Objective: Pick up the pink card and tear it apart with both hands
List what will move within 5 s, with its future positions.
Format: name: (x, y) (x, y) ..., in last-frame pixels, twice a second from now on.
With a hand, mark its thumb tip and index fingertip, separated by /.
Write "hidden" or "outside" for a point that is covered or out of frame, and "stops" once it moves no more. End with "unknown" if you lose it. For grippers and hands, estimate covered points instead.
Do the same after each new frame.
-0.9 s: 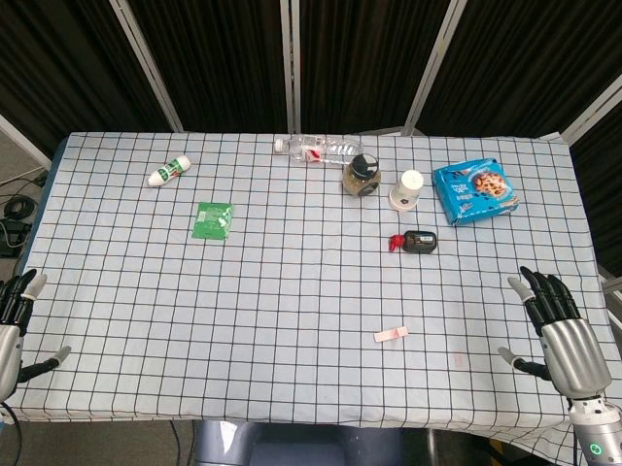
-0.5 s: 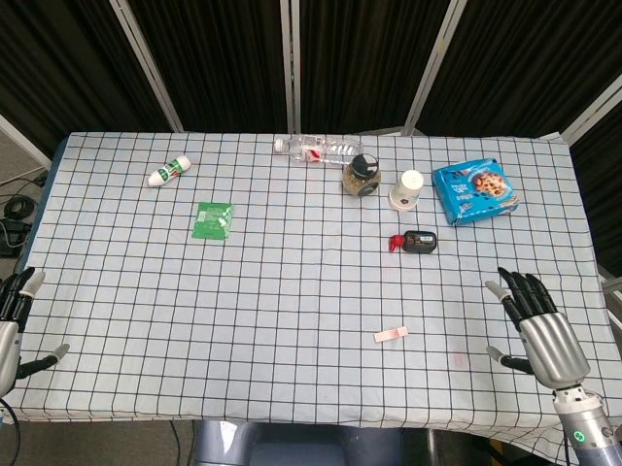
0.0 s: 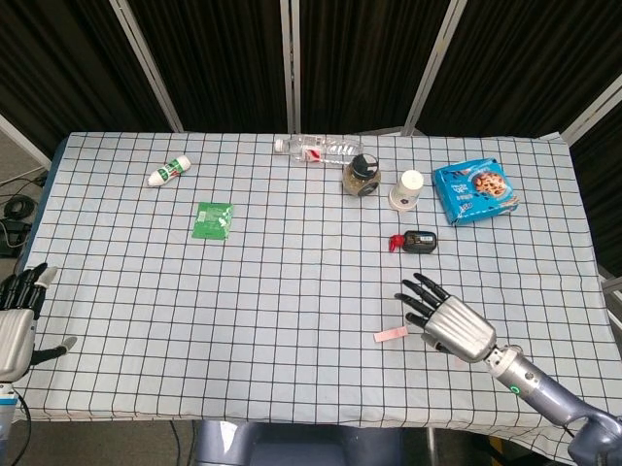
pink card strip: (391, 334) hidden hidden (391, 334) (391, 334) (391, 334) (391, 334) (389, 332) (386, 312) (360, 282) (330, 270)
small pink paper piece: (399, 332) hidden hidden hidden hidden hidden hidden hidden hidden (362, 273) (337, 267)
left robot hand: (76, 338)/(55, 268) (77, 339)/(59, 269) (79, 340)/(60, 270) (77, 339)/(58, 269) (79, 341)/(61, 270) (79, 341)/(61, 270) (78, 340)/(60, 270) (78, 340)/(60, 270) (80, 337)/(62, 267) (133, 310)/(124, 241) (199, 289)/(200, 238)
right robot hand: (422, 336)/(407, 317) (404, 341)/(388, 331) (398, 342)/(385, 336) (401, 338)/(392, 332) (404, 336)/(398, 331) (402, 335)/(398, 331) (401, 334)/(398, 331) (398, 330)/(396, 327) (393, 312)/(389, 308) (371, 273)/(367, 270) (342, 260)/(339, 256)

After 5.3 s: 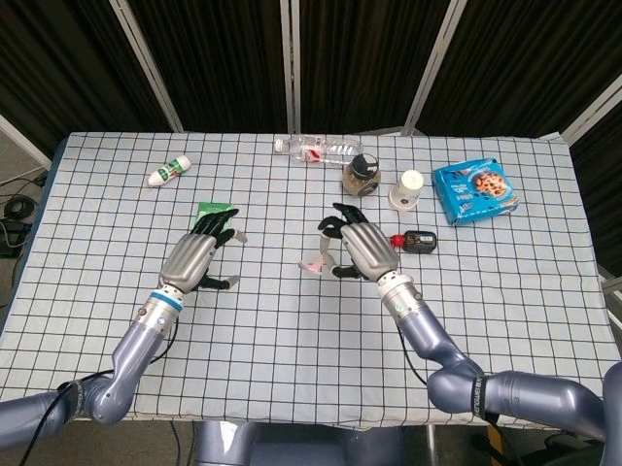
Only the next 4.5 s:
pink card strip: (312, 266) (297, 269) (291, 274) (289, 276) (289, 278) (285, 277) (265, 273) (245, 281) (247, 296) (247, 296)
small pink paper piece: (319, 263) (304, 269) (298, 272) (296, 273) (297, 273) (300, 271) (321, 262) (348, 268) (351, 286) (351, 286)
left robot hand: (238, 278)/(246, 241) (266, 279)/(272, 255) (277, 284)/(282, 266) (281, 285)/(284, 274) (283, 283)/(284, 277) (278, 280)/(279, 275) (260, 275)/(260, 270) (235, 278)/(237, 250) (200, 283)/(197, 217) (156, 275)/(146, 207)
right robot hand: (325, 256)/(323, 252) (309, 263)/(307, 259) (303, 267)/(301, 263) (301, 268)/(299, 263) (302, 268)/(300, 264) (307, 265)/(305, 262) (329, 254)/(327, 251) (364, 261)/(357, 231) (411, 281)/(398, 213) (458, 273)/(449, 205)

